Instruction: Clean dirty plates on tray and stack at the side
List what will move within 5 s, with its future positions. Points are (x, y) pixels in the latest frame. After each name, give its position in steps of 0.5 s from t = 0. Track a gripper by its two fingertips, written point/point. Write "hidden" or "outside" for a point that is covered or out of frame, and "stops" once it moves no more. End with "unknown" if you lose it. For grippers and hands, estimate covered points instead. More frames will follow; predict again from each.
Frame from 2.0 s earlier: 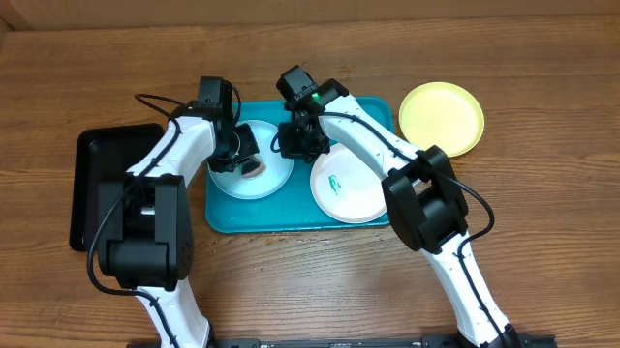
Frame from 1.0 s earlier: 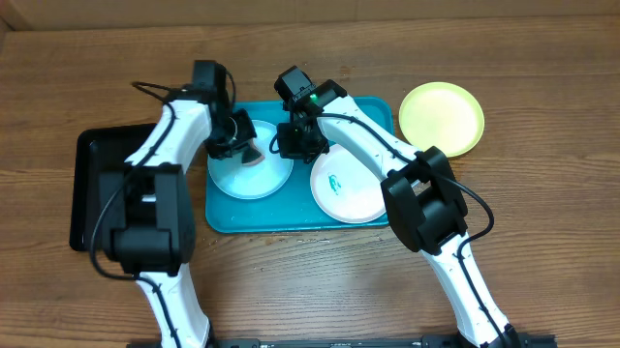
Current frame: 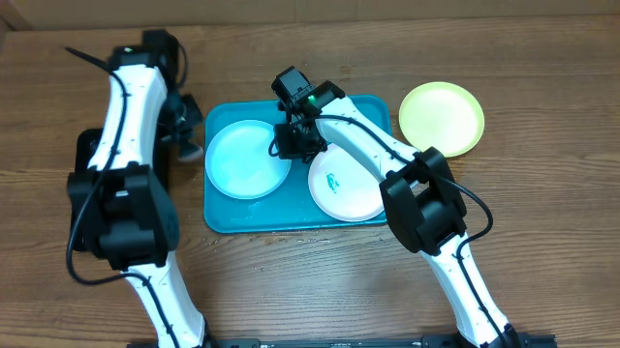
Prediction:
light blue plate: (248, 159) (259, 133) (265, 106) (300, 109) (381, 108) (467, 101) (450, 110) (441, 119) stops
white plate: (352, 180) (352, 180) (352, 180) (352, 180) (352, 180) (352, 180) (352, 180) (352, 180) (352, 180) (340, 181) (303, 178)
green and pink sponge: (188, 146) (137, 155) (117, 177) (119, 177) (119, 177) (120, 175) stops
robot's left gripper: (181, 139)/(181, 139) (119, 156)/(119, 156) (116, 174)/(117, 173) (117, 173)/(117, 173) (117, 172)/(117, 172) (118, 171)/(118, 171) (118, 171)/(119, 170) (118, 170)/(119, 170) (118, 170)/(119, 170) (118, 170)/(118, 169) (123, 164)/(123, 164)
robot's right gripper: (291, 153)/(291, 153) (296, 102)/(296, 102) (284, 82)/(284, 81) (291, 84)/(291, 84) (428, 93)/(428, 93) (511, 103)/(511, 103) (465, 111)/(499, 119) (381, 129)/(415, 122) (356, 160)/(378, 140) (366, 165)/(377, 155) (330, 152)/(330, 152)

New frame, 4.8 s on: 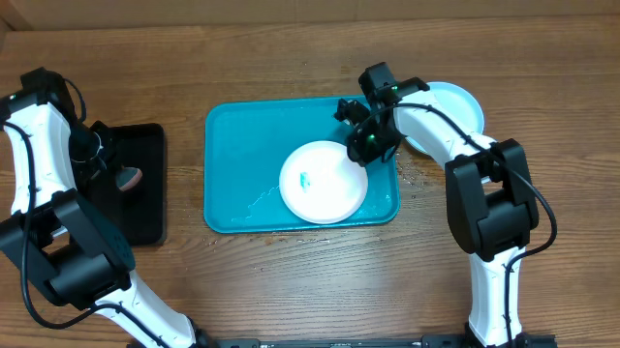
white plate: (324, 182) (272, 173) (271, 174) (269, 178) (266, 183) (263, 185) stops
green and pink sponge: (121, 174) (124, 168) (125, 172) (123, 173) (128, 165) (139, 153) (150, 142) (215, 155) (262, 175) stops
robot's left gripper: (120, 169)/(120, 168) (121, 163)/(122, 163) (122, 166)/(122, 165) (121, 167)/(121, 167) (129, 176)/(129, 176) (133, 184)/(134, 184) (119, 135)/(119, 135) (232, 156)/(232, 156) (271, 171)/(271, 171) (221, 177)/(222, 177) (255, 159)/(255, 159)
robot's right gripper: (352, 158)/(353, 158) (308, 159)/(313, 157) (308, 169)/(315, 167) (311, 171)/(311, 171) (302, 174)/(302, 173) stops

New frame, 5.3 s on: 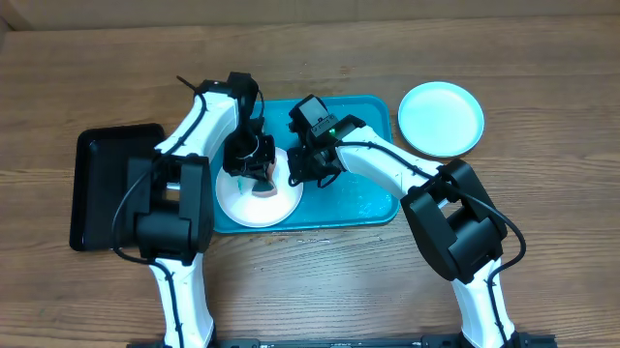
white plate: (259, 186) (259, 182) (260, 179) (260, 179) (259, 180) (259, 181) (259, 181) (259, 181) (259, 181) (264, 165) (274, 125)
green and pink sponge: (263, 179) (255, 177) (247, 175) (236, 172) (222, 169) (208, 166) (143, 167) (122, 186) (126, 186) stops
robot's left gripper: (263, 177)/(263, 177) (226, 184)/(227, 184) (232, 172)/(232, 172) (271, 183)/(271, 183) (237, 184)/(238, 184) (198, 159)/(198, 159) (134, 164)/(134, 164) (121, 182)/(121, 181) (127, 187)/(130, 184) (89, 165)/(106, 142) (82, 168)/(111, 129)
robot's right gripper: (301, 173)/(301, 173) (301, 173)/(301, 173) (302, 172)/(302, 172) (304, 170)/(304, 170) (302, 171)/(302, 170) (302, 171)/(302, 171) (302, 171)/(302, 170) (302, 170)/(302, 170) (302, 170)/(302, 170) (303, 167)/(303, 167) (312, 107)/(312, 107)

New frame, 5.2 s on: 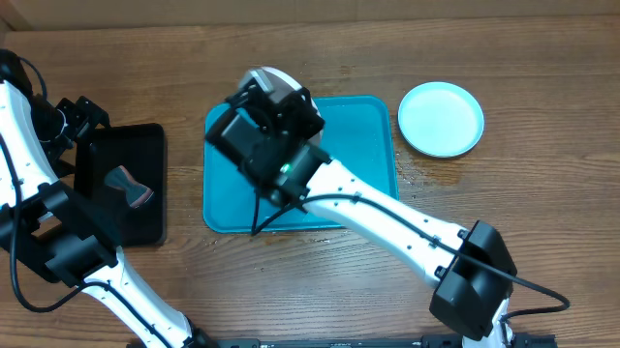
white plate: (279, 106) (295, 106) (316, 106) (405, 104) (443, 115) stops
robot's right gripper: (309, 93)/(309, 93) (282, 96)/(282, 96) (328, 102)/(328, 102) (475, 98)/(475, 98) (485, 117)/(500, 126) (446, 123)/(482, 144) (429, 181)/(478, 183) (433, 218)/(483, 214) (434, 210)/(484, 206) (423, 202)/(470, 187) (427, 207)/(475, 189)

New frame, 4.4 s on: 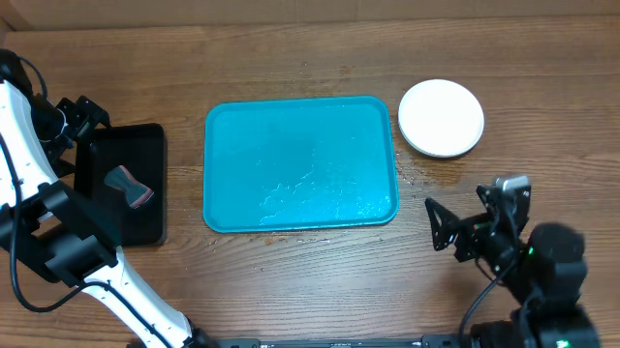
robot's left gripper: (82, 167)/(111, 128) (83, 167)/(112, 128) (82, 167)/(111, 128) (82, 167)/(111, 128) (82, 167)/(111, 128) (82, 167)/(111, 128) (78, 151)/(111, 109) (107, 133)/(161, 98) (134, 170)/(197, 155) (188, 178)/(242, 188) (180, 188)/(232, 194)

